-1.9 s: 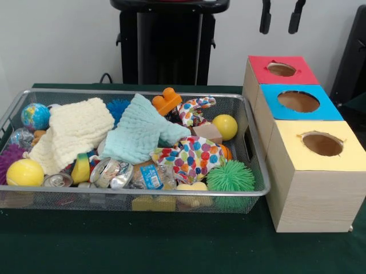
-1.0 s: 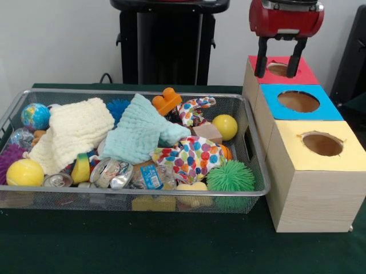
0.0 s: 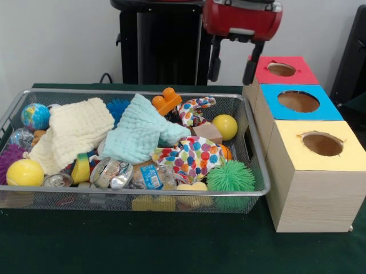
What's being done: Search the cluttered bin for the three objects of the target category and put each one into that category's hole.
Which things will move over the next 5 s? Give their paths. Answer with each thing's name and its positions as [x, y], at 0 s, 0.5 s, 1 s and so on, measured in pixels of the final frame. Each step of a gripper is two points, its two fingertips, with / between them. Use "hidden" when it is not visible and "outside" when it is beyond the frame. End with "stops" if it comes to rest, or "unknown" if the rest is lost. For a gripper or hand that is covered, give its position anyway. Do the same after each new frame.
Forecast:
small orange basketball: [218, 156] [218, 156] [218, 156] [218, 156] [218, 156] [217, 156] [211, 154] [214, 155] [214, 156] hidden hidden
gripper: [237, 82]/[212, 80] [199, 94]/[174, 91] [196, 118]/[173, 115] [205, 140]/[184, 139] [215, 156]/[194, 155] [223, 166]/[204, 166] [211, 170]/[193, 169] [206, 180]/[187, 179] [204, 185]/[184, 184] [208, 191]/[187, 189] [219, 203]/[199, 202]

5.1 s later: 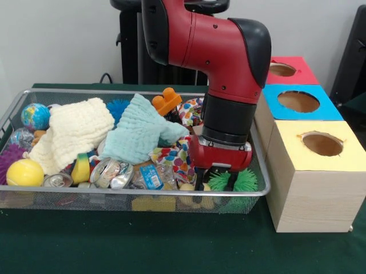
polka-dot cloth: [188, 160] [188, 160] [188, 160] [190, 160] [193, 160] [198, 160] [210, 152] [218, 143] [221, 143] [221, 141] [227, 122]
crushed plastic bottle with blue label: [150, 178] [150, 178] [150, 178] [121, 176] [120, 182] [124, 181] stops
crushed silver can: [112, 174] [112, 174] [112, 174] [86, 169] [87, 168] [91, 170] stops
small orange basketball: hidden hidden [215, 155] [215, 155] [216, 154] hidden [225, 153] [230, 152] hidden hidden [228, 152]
gripper: [219, 203]/[199, 202] [215, 203]/[197, 201] [203, 188]/[186, 185] [169, 174]/[151, 170] [170, 187]/[151, 184] [181, 189]/[161, 188] [204, 177]/[184, 177] [225, 159]/[205, 159] [246, 169]/[225, 168] [243, 178]/[223, 173] [250, 143]/[235, 134]

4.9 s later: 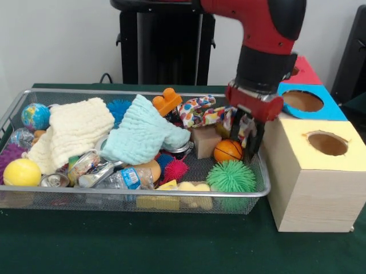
polka-dot cloth: [228, 121] [224, 126] [223, 134] stops
wooden sorting box with three holes: [308, 143] [316, 138] [305, 144] stops
gripper: [246, 150]/[231, 141] [279, 99]/[266, 92] [277, 93]/[270, 86] [280, 100]/[276, 90] [270, 106]/[266, 96] [227, 82]/[225, 71] [172, 58]/[176, 50] [173, 75]/[177, 68] [201, 95]/[202, 86] [200, 107]/[201, 98] [185, 119]/[187, 110]

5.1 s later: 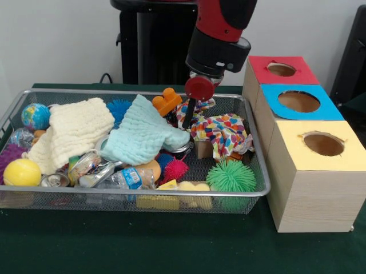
polka-dot cloth: [223, 134] [225, 135] [235, 138] [237, 146] [236, 148] [230, 148] stops
gripper: [184, 123]/[185, 114] [192, 138]/[192, 129] [209, 146]/[208, 137] [222, 161]/[219, 152] [223, 172]/[219, 163] [213, 174]/[210, 164] [201, 175]/[199, 165] [185, 183]/[185, 173] [188, 188]/[188, 178] [193, 188]/[192, 178] [200, 188]/[198, 178]

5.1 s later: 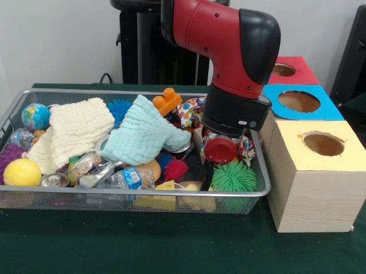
yellow plush duck: [197, 198] [197, 199] [197, 200] [197, 200] [197, 200] [197, 201] [196, 201] [196, 201] [204, 194] [219, 171] [229, 139]
gripper: [201, 189]/[199, 179] [198, 197]/[196, 186] [197, 199]/[195, 189] [197, 199]/[195, 189] [197, 200]/[195, 188] [195, 199]/[195, 198] [195, 198]/[195, 198] [194, 198]/[194, 198] [203, 191]/[203, 191] [221, 162]/[221, 162] [230, 130]/[230, 130]

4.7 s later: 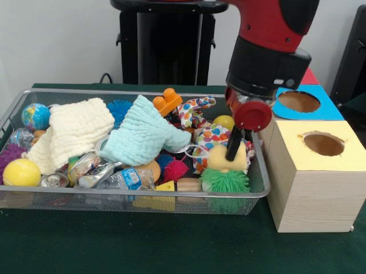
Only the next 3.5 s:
yellow plush duck: [227, 158] [230, 126] [224, 79] [222, 33] [225, 11] [226, 15] [227, 18] [229, 14]
gripper: [226, 153]/[226, 153] [229, 123]/[229, 123] [219, 79]/[219, 79] [221, 23]/[221, 23] [223, 2]/[223, 2] [226, 9]/[226, 9] [224, 12]/[224, 12] [228, 9]/[228, 9]

